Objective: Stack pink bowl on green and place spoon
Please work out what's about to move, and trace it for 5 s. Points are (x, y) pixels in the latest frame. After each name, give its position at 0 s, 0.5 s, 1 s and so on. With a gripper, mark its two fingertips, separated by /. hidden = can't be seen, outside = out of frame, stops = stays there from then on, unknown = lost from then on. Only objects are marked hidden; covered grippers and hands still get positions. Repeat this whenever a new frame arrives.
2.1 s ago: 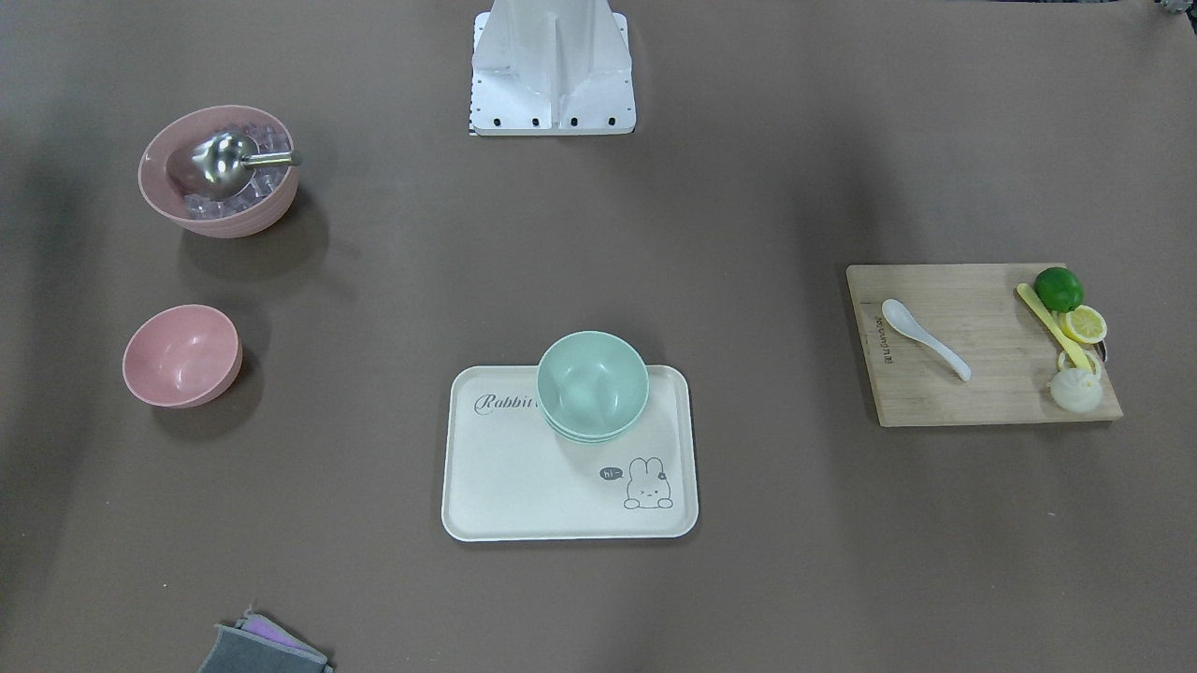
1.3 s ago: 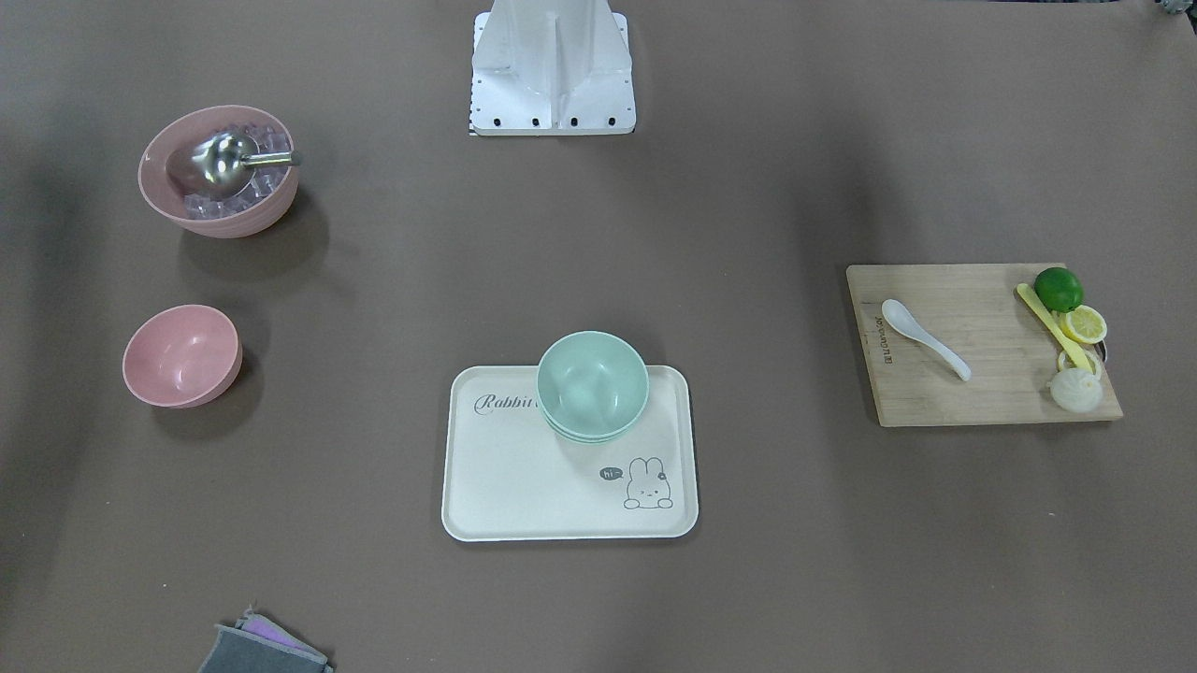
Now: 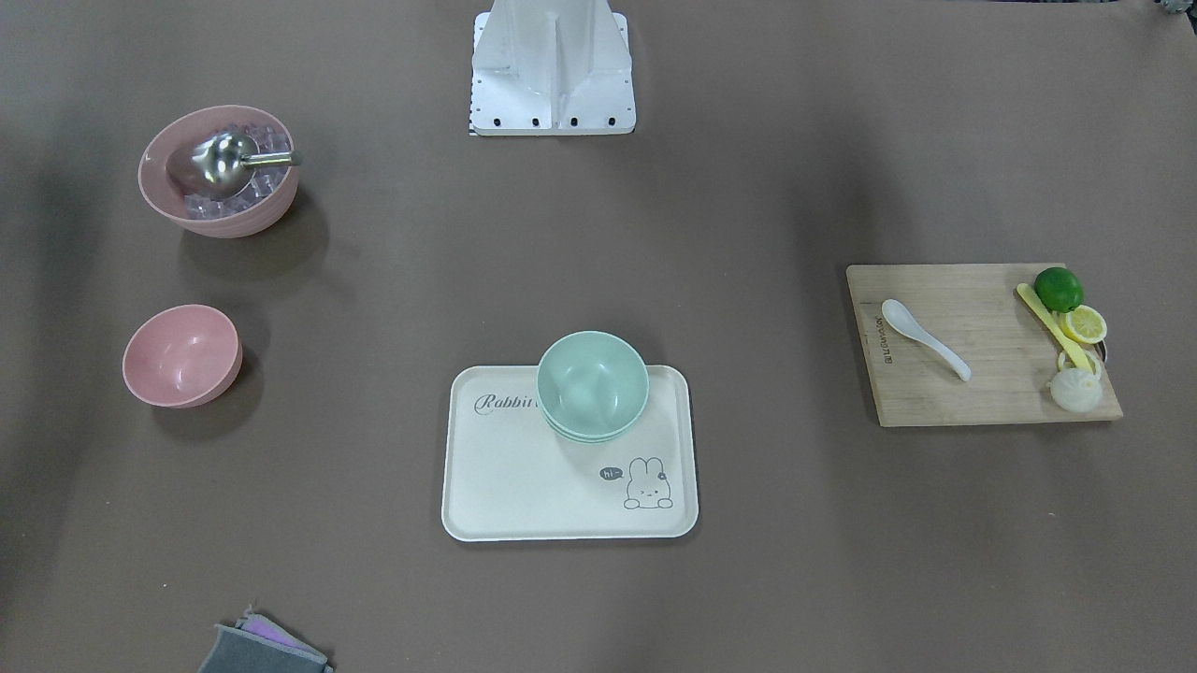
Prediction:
small pink bowl: (181, 355) (181, 355) (181, 355) (181, 355) (181, 355) (185, 356) (198, 357) (211, 358) (258, 359) (438, 361) (535, 367)
robot's left gripper: outside outside outside outside outside outside outside outside outside/(1172, 246) (1121, 277)/(1064, 286) (1084, 284)/(1027, 294)
robot's right gripper: outside outside outside (40, 316)/outside (103, 329)/(28, 343) (152, 343)/(85, 356) (170, 353)/(113, 364) (161, 366)/(146, 368) (209, 372)/(205, 372) (394, 364)/(391, 364) (528, 366)/(524, 365)

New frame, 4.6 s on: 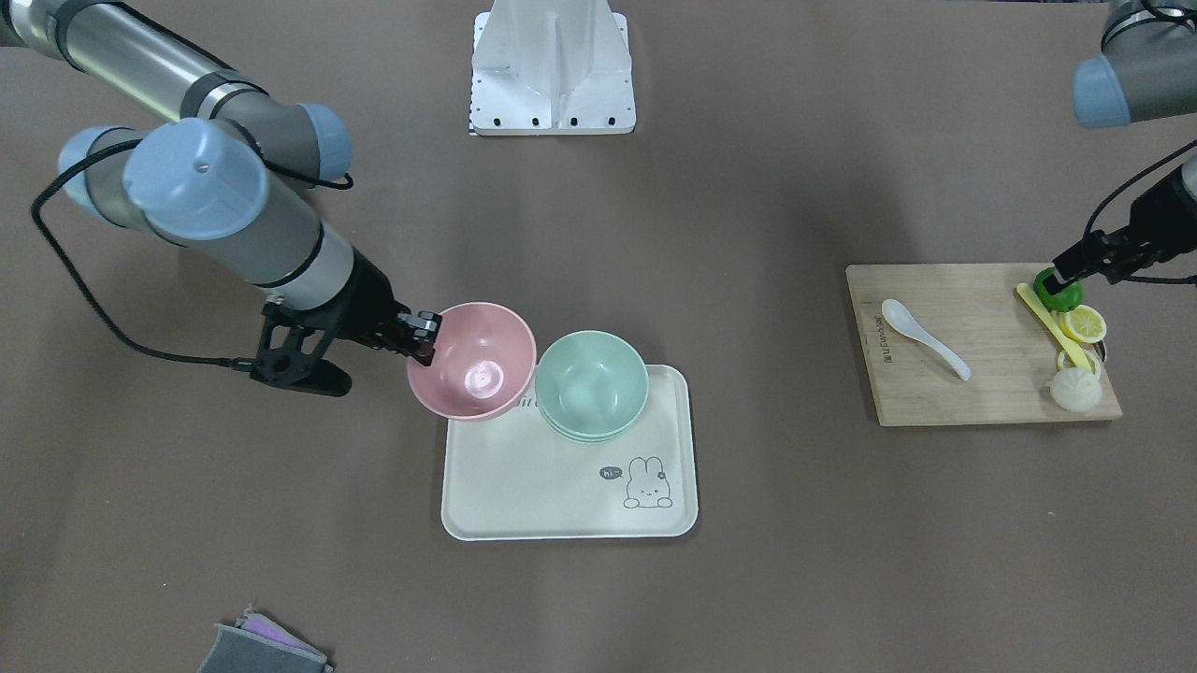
small pink bowl: (471, 361) (549, 369) (601, 374) (603, 376) (604, 378) (599, 382) stops
white spoon: (924, 336) (924, 336) (924, 336) (924, 336) (924, 336) (924, 336) (923, 336) (917, 334) (911, 331) (810, 335) (702, 340)
robot's left gripper: (1108, 280)/(1051, 289) (1079, 284)/(1022, 294) (1028, 291)/(971, 304) (992, 298)/(937, 315) (966, 331)/(915, 349) (962, 337)/(915, 355) (956, 340)/(920, 355) (944, 346)/(927, 354) (929, 348)/(920, 352) (838, 361)/(830, 367) (723, 371)/(713, 376)
robot's right gripper: (427, 363)/(423, 363) (538, 367)/(534, 367) (557, 372)/(553, 371) (558, 374)/(555, 373) (559, 376)/(555, 375) (572, 379)/(537, 373) (496, 380)/(427, 365) (364, 386)/(300, 370) (290, 388)/(229, 372) (171, 388)/(115, 376) (103, 390)/(43, 386)

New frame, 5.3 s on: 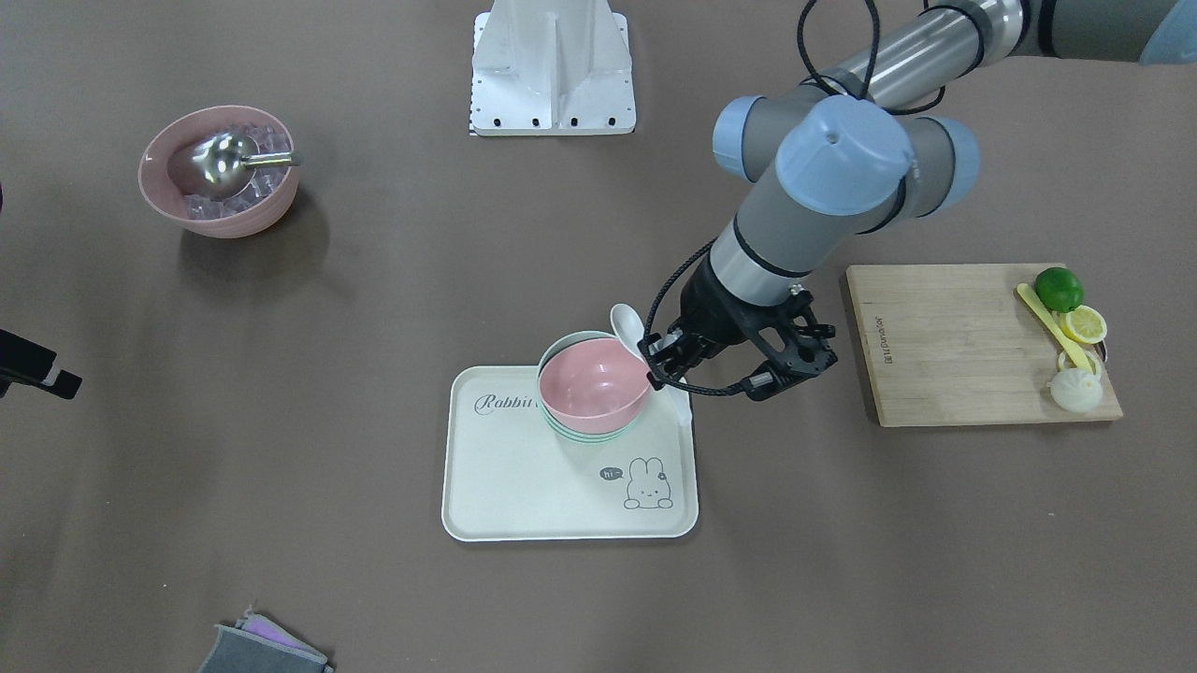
white spoon: (640, 342) (620, 368) (600, 393) stops
robot's left gripper: (669, 377)/(658, 382) (630, 381)/(618, 384) (638, 394)/(612, 401) (696, 373)/(634, 390) (921, 327)/(857, 333) (1136, 273)/(1061, 262) (1195, 243)/(1123, 232) (1178, 243)/(1112, 229) stops
robot's right gripper: (76, 390)/(11, 390) (66, 390)/outside (65, 391)/outside (51, 389)/outside outside outside stops

